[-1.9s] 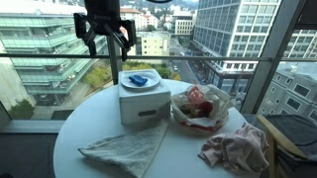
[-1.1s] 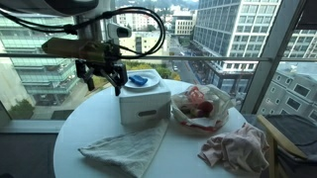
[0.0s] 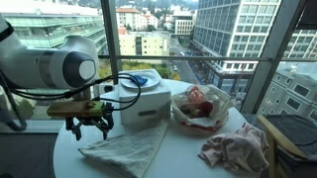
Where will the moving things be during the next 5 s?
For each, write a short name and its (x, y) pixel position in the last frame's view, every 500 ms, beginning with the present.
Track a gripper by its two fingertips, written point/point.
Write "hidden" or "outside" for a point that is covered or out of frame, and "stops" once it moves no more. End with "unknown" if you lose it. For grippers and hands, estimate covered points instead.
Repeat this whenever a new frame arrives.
gripper: (104, 138)/(80, 138) (105, 138)/(81, 139) (101, 143)/(78, 143) (91, 153)/(66, 153) (96, 150)/(73, 151) (99, 152)/(77, 154) (95, 154)/(85, 155) (92, 153)/(90, 153) (93, 147)/(91, 147) (99, 137)/(98, 136) (110, 136)/(108, 135)

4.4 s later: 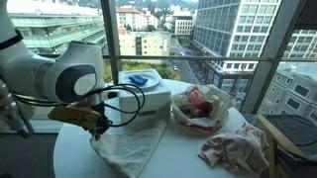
gripper: (97, 138)/(95, 138) (108, 135)/(106, 135) (114, 140)/(113, 139) (101, 139)/(99, 139) (92, 144)/(90, 143) (91, 152)/(85, 151) (91, 158)/(73, 152) (93, 159)/(71, 154) (87, 162)/(76, 160) (91, 162)/(83, 161) (91, 162)/(82, 162)

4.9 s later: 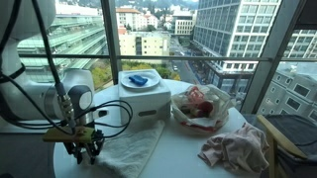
white towel: (127, 150) (127, 150) (127, 150) (127, 150) (130, 152) (135, 153) (140, 155) stops
gripper: (93, 162)/(80, 162) (87, 163)/(86, 163) (87, 156)/(86, 156) (111, 146)/(110, 146) (146, 150)/(145, 150) (166, 160)/(166, 159) (176, 173)/(172, 168) (178, 171)/(163, 155) (150, 142)/(136, 129) (141, 129)/(130, 116) (145, 128)/(135, 116)

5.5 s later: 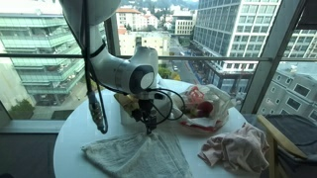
gripper: (148, 133)/(138, 122) (154, 138)/(143, 127) (156, 140)/(146, 129) (154, 143)/(149, 138) (151, 141)/(150, 141) (149, 139)/(148, 138) (148, 138)/(147, 137) (150, 142)/(142, 134) (156, 139)/(144, 128) (149, 146)/(137, 136) (144, 150)/(132, 140)

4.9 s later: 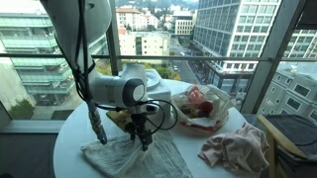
gripper: (145, 150)/(133, 140) (141, 149)/(129, 139) (143, 144)/(133, 135) (148, 146)/(138, 137) (147, 145)/(138, 136) (147, 151)/(137, 142) (146, 149)/(136, 142) (146, 149)/(137, 143) (142, 148)/(133, 142) (138, 148)/(131, 142) (138, 145)/(133, 142)

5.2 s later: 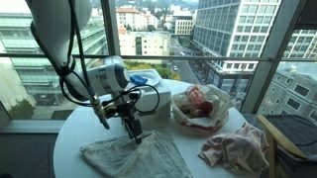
white towel: (138, 156) (138, 156) (138, 156) (138, 156) (139, 155) (138, 155) (136, 156) (132, 157) (128, 157) stops
gripper: (139, 143)/(133, 138) (140, 141)/(133, 135) (141, 147)/(134, 140) (138, 145)/(134, 142) (136, 141)/(136, 141) (134, 143)/(133, 142) (107, 156)/(107, 156) (78, 168)/(77, 168) (68, 176)/(66, 166) (93, 171)/(88, 154) (121, 162)/(113, 147)

